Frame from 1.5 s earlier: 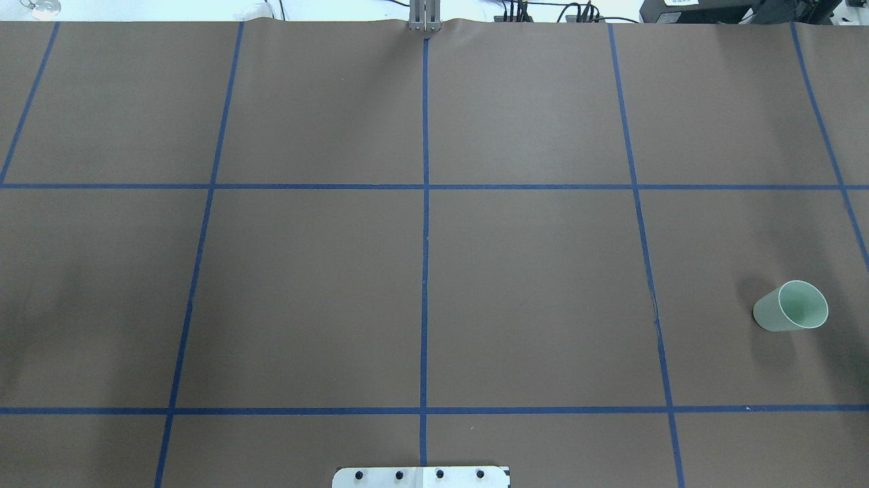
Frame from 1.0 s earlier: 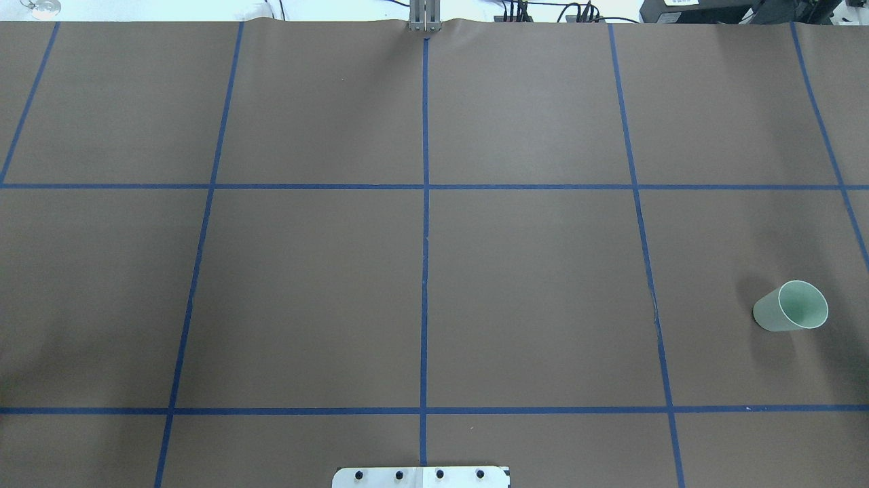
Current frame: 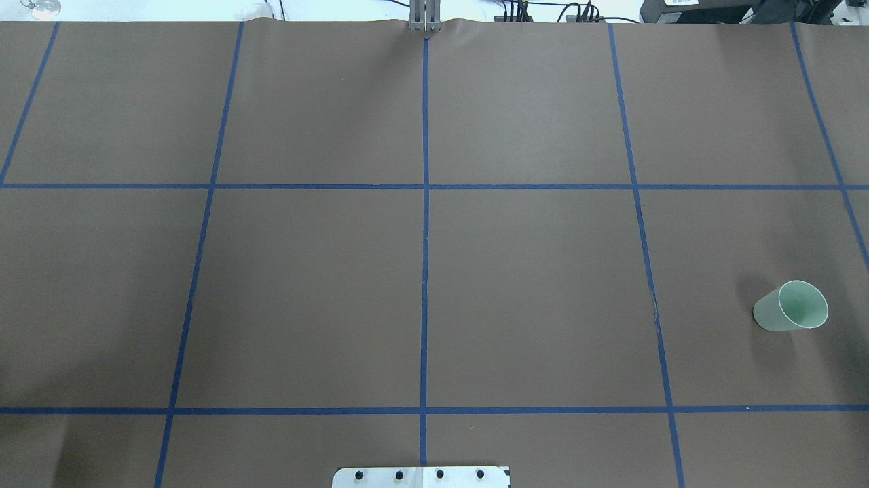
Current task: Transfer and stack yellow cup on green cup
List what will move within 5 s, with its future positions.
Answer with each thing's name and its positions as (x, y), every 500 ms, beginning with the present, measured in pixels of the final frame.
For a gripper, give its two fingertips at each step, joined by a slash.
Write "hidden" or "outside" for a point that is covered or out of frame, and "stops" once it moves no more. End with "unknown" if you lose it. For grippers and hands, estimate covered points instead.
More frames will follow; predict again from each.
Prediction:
yellow cup: hidden hidden hidden hidden hidden hidden hidden hidden hidden (29, 142) (157, 121)
robot's left gripper: outside outside outside outside outside outside outside outside outside outside (133, 109)/(174, 102)

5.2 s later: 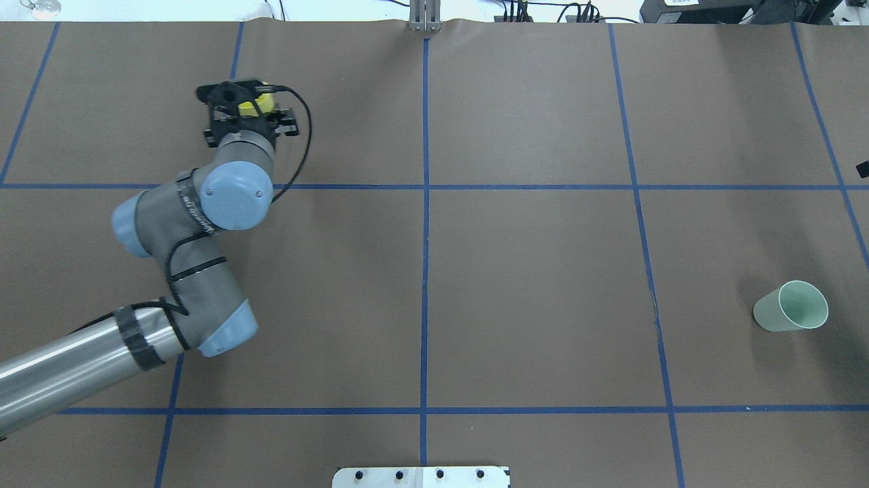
yellow cup: (254, 106) (362, 127) (447, 151) (469, 172) (471, 184) (465, 193) stops
robot's left gripper: (240, 109)/(278, 105) (374, 124)/(409, 132) (444, 156)/(478, 168) (462, 176)/(495, 192) (468, 179)/(497, 203) (461, 184)/(485, 213) stops
robot's right gripper: (861, 171)/outside (807, 140)/(852, 137) (679, 112)/(725, 116) (553, 123)/(603, 132) (518, 132)/(569, 142) (502, 149)/(553, 157) (480, 173)/(531, 181) (476, 184)/(523, 190) (473, 191)/(513, 196) (474, 193)/(503, 197) (477, 194)/(497, 196)

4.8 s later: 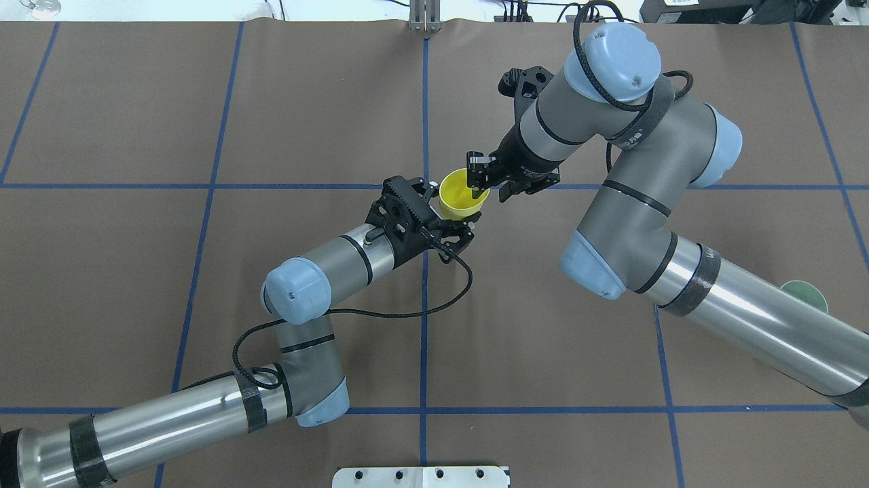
yellow cup: (460, 195) (461, 196) (526, 192) (629, 185) (732, 186) (813, 232) (829, 266) (825, 275) (823, 281) (803, 300) (801, 302)
robot's left gripper: (459, 184)/(484, 213) (460, 185)/(485, 214) (456, 178)/(492, 218) (445, 186)/(482, 223) (430, 183)/(469, 216) (413, 172)/(454, 202) (408, 166)/(449, 195) (408, 165)/(449, 194) (409, 166)/(450, 195) (409, 166)/(450, 195) (392, 162)/(434, 189)
robot's right gripper: (474, 193)/(501, 196) (485, 195)/(488, 195) (488, 182)/(490, 182) (593, 163)/(595, 164) (769, 181)/(771, 182) (853, 229)/(855, 229) (863, 261)/(865, 262) (857, 269)/(859, 269) (856, 274)/(858, 274) (851, 276)/(860, 277) (832, 267)/outside

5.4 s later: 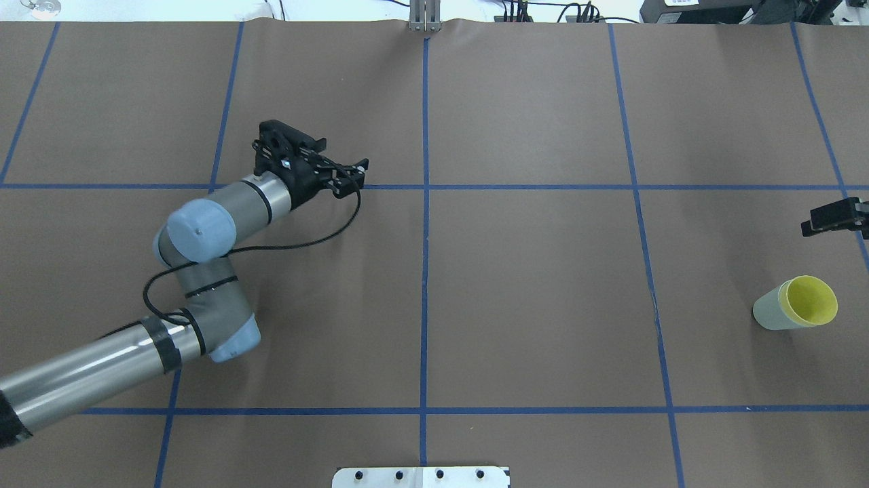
robot's left gripper: (335, 141)/(374, 161) (244, 95)/(285, 109) (133, 63)/(177, 68) outside/(21, 97) outside outside outside outside outside outside outside
robot's right gripper: (807, 233)/(863, 235) (783, 179)/(837, 182) (806, 132)/(858, 134) (841, 100)/outside outside outside outside outside outside outside outside

